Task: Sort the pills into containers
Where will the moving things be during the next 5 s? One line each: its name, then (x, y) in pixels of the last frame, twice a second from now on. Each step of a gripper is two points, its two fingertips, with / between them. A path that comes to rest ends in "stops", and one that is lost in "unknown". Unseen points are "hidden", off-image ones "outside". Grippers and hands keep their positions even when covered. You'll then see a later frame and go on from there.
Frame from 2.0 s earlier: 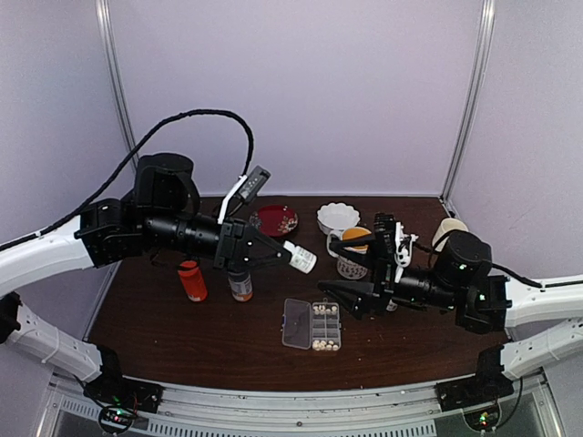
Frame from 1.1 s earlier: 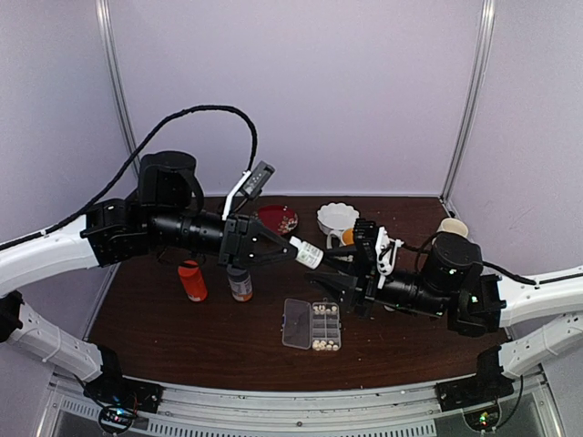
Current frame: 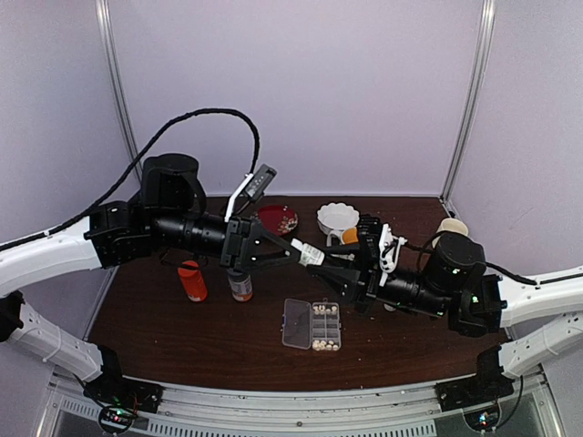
white pill bottle: (310, 255) (310, 257) (310, 259) (309, 263) (308, 265) (306, 268) (303, 277) (308, 283) (301, 296) (288, 293) (284, 290)
white bottle cap: (296, 247) (296, 249) (296, 252) (296, 257) (295, 260) (292, 264) (288, 275) (292, 280) (285, 292) (272, 289) (269, 287)
robot's left gripper: (293, 251)/(299, 256) (293, 253)/(298, 257) (290, 253)/(294, 256) (290, 256)/(293, 258) (292, 259)/(295, 261) (288, 264)/(292, 264) (281, 266)/(290, 257) (260, 234)/(253, 288) (269, 260)/(261, 298) (272, 262)/(263, 299) (271, 270)/(265, 296)
robot's right gripper: (309, 266)/(316, 251) (309, 268)/(315, 254) (310, 271)/(316, 256) (309, 275)/(315, 260) (309, 278)/(315, 262) (306, 281)/(312, 264) (305, 286)/(310, 270) (313, 296)/(315, 280) (306, 306)/(306, 293) (292, 301)/(293, 288) (289, 300)/(289, 288)

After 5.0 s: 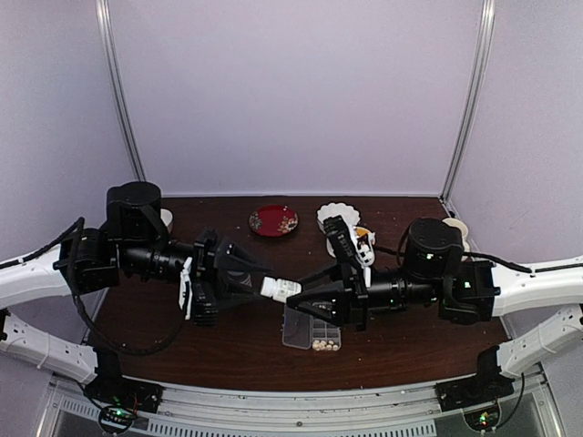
white pill bottle: (284, 290) (288, 287) (299, 274) (312, 254) (315, 264) (318, 260) (323, 266) (335, 284) (344, 304) (343, 325) (336, 323)
white bottle cap: (269, 287) (272, 284) (282, 271) (296, 250) (298, 260) (299, 251) (285, 228) (249, 230) (223, 237) (221, 253) (219, 266)
robot's left gripper: (271, 270)/(265, 296) (270, 279)/(266, 295) (281, 262)/(279, 279) (294, 246)/(298, 246) (293, 258)/(296, 253) (297, 252)/(300, 243) (281, 227)/(283, 215) (225, 227)/(231, 223) (215, 233)/(222, 233) (215, 252)/(223, 252) (213, 260)/(219, 262)
robot's right gripper: (289, 300)/(289, 288) (289, 299)/(290, 287) (302, 283)/(304, 265) (317, 261)/(322, 243) (319, 273)/(325, 255) (323, 265)/(329, 248) (329, 271)/(335, 256) (340, 289)/(347, 276) (348, 316)/(354, 305) (345, 336)/(351, 328) (336, 329)/(342, 322)

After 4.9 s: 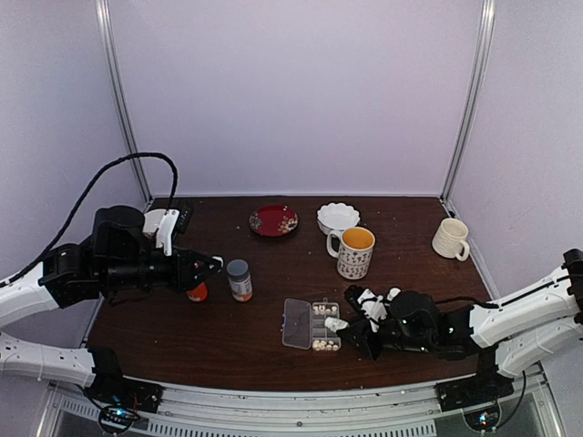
white pill bottle: (338, 325) (331, 318) (329, 316) (331, 317) (333, 318) (341, 323) stops
white bottle cap: (217, 264) (226, 272) (232, 276) (234, 278) stops
robot's left gripper: (212, 261)/(218, 263) (221, 267)/(228, 270) (231, 273)/(237, 277) stops
robot's right gripper: (339, 332)/(345, 324) (331, 323)/(338, 316) (329, 324)/(336, 317) (331, 326)/(338, 319) (335, 324)/(342, 317) (343, 328)/(350, 321) stops

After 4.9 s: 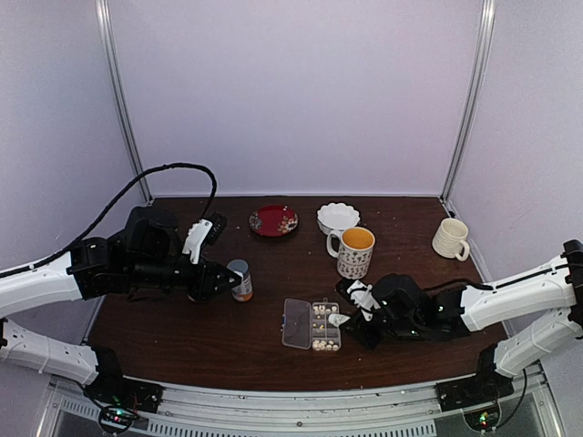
white pill bottle: (341, 320) (341, 321) (339, 315) (343, 295) (362, 245) (384, 193) (346, 216) (319, 230) (315, 230) (316, 227) (324, 222)
white bottle cap: (237, 278) (237, 278) (238, 278) (242, 266) (250, 239) (259, 211) (279, 205) (289, 208) (294, 214) (295, 213) (298, 218)
robot's left gripper: (232, 276)/(239, 279) (233, 276)/(239, 279) (233, 276)/(239, 280) (238, 263)/(244, 266) (251, 223)/(255, 224) (254, 209)/(257, 208) (279, 204)/(282, 200) (286, 207)/(288, 203) (292, 216)/(294, 212) (294, 215)/(295, 211) (296, 221)/(297, 217)
robot's right gripper: (342, 326)/(349, 319) (342, 327)/(349, 320) (339, 325)/(346, 318) (344, 302)/(350, 293) (363, 240)/(370, 228) (415, 177)/(423, 164) (340, 231)/(348, 215) (319, 242)/(327, 225) (316, 241)/(324, 224) (317, 239)/(326, 222) (325, 234)/(334, 216)

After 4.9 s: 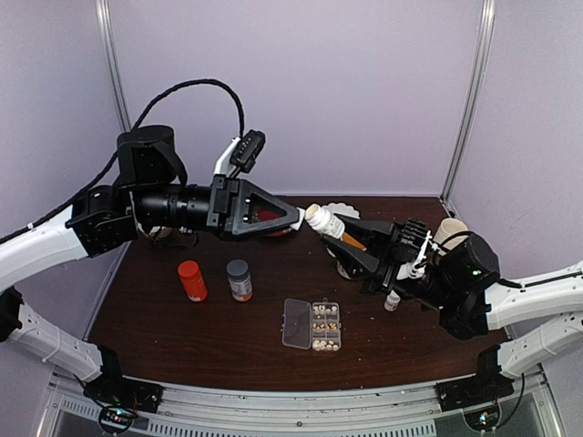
white pill bottle: (325, 221) (316, 227) (305, 231) (304, 231) (307, 239) (311, 262) (313, 270) (312, 272) (336, 268) (348, 260) (343, 254)
white bottle cap: (298, 218) (296, 220) (289, 224) (288, 225) (290, 234) (293, 258) (297, 264) (297, 265) (321, 262) (334, 254) (329, 247)
robot's left gripper: (296, 219)/(297, 216) (294, 222)/(295, 219) (286, 224)/(289, 221) (286, 233)/(290, 229) (289, 226)/(290, 233) (301, 243)/(295, 260) (298, 260)/(291, 268) (312, 231)/(296, 245) (288, 211)/(285, 252) (252, 186)/(280, 239) (266, 194)/(282, 225)
robot's right gripper: (326, 233)/(334, 216) (316, 243)/(323, 226) (306, 242)/(314, 225) (305, 246)/(312, 230) (305, 247)/(308, 231) (318, 271)/(316, 257) (313, 285)/(313, 275) (312, 281)/(313, 272) (341, 284)/(342, 271) (352, 274)/(355, 260) (343, 265)/(347, 250)

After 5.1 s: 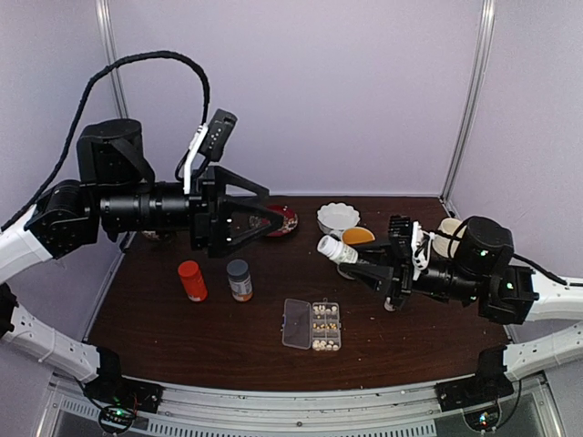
white pill bottle: (341, 253) (322, 251) (311, 249) (308, 249) (306, 249) (307, 247) (308, 250) (316, 265) (317, 273) (328, 261) (339, 249)
white bottle cap: (326, 246) (305, 245) (295, 244) (292, 244) (291, 245) (291, 242) (292, 244) (300, 261) (300, 270) (312, 257) (323, 243)
robot's left gripper: (268, 194)/(282, 220) (284, 233)/(296, 236) (287, 242)/(296, 243) (288, 244)/(294, 246) (288, 245)/(292, 246) (290, 244)/(294, 243) (293, 243)/(295, 251) (302, 254)/(297, 271) (304, 262)/(299, 270) (317, 237)/(304, 255) (265, 200)/(280, 249)
robot's right gripper: (341, 265)/(345, 249) (323, 263)/(327, 246) (311, 260)/(315, 243) (308, 261)/(313, 245) (308, 260)/(312, 243) (309, 256)/(314, 239) (310, 264)/(313, 247) (320, 281)/(319, 267) (318, 286)/(319, 274) (317, 286)/(316, 273) (344, 262)/(346, 247)

